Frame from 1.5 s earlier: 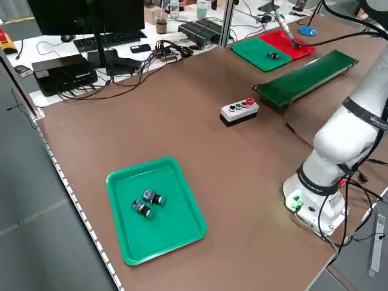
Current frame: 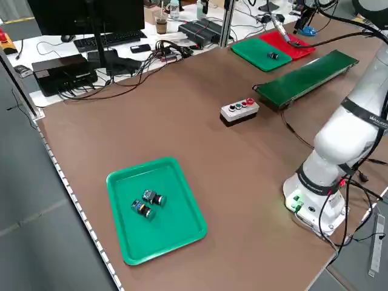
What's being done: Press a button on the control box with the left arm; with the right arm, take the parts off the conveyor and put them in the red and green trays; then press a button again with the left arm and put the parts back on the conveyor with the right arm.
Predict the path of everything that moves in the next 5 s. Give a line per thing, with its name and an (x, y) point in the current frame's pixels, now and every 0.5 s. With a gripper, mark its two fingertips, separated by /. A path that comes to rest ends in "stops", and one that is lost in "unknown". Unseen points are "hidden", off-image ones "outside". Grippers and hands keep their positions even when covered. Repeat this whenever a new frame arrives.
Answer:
red push button: (296, 45) (296, 45) (296, 45) (296, 45) (303, 39) (311, 34) (322, 36) (332, 38) (336, 43) (335, 49) (336, 54)
right gripper: (294, 33)/(301, 34) (293, 38)/(300, 39) (293, 44)/(298, 45) (293, 45)/(298, 46) (300, 39)/(304, 41) (308, 34)/(312, 35) (319, 36)/(323, 37) (329, 38)/(333, 39) (333, 42)/(337, 44) (332, 49)/(336, 50) (332, 53)/(336, 55)

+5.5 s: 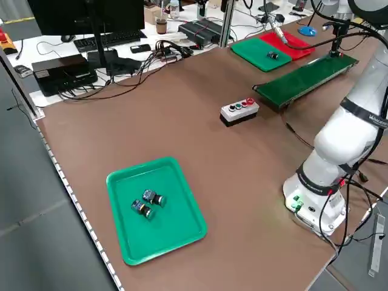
right gripper: (332, 55)/(336, 56) (332, 50)/(336, 51) (332, 45)/(337, 47) (324, 41)/(328, 43) (303, 38)/(307, 40) (282, 35)/(285, 38) (274, 40)/(278, 43) (270, 45)/(274, 47) (270, 48)/(274, 50) (270, 52)/(274, 54) (270, 55)/(274, 58)

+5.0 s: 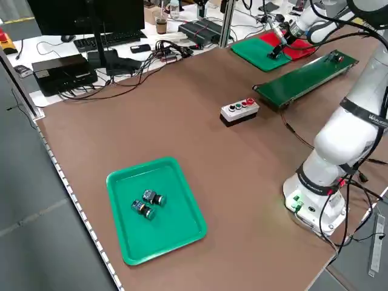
green push button: (273, 55) (273, 56) (273, 56) (283, 48) (294, 40) (304, 42) (313, 43) (317, 46) (313, 53) (309, 60) (305, 66)
right gripper: (270, 55)/(274, 58) (270, 55)/(274, 58) (271, 56)/(274, 58) (280, 48)/(284, 50) (292, 40)/(295, 41) (301, 41)/(305, 43) (311, 42)/(314, 44) (314, 46)/(318, 48) (309, 52)/(313, 54) (305, 59)/(309, 61) (301, 66)/(305, 68)

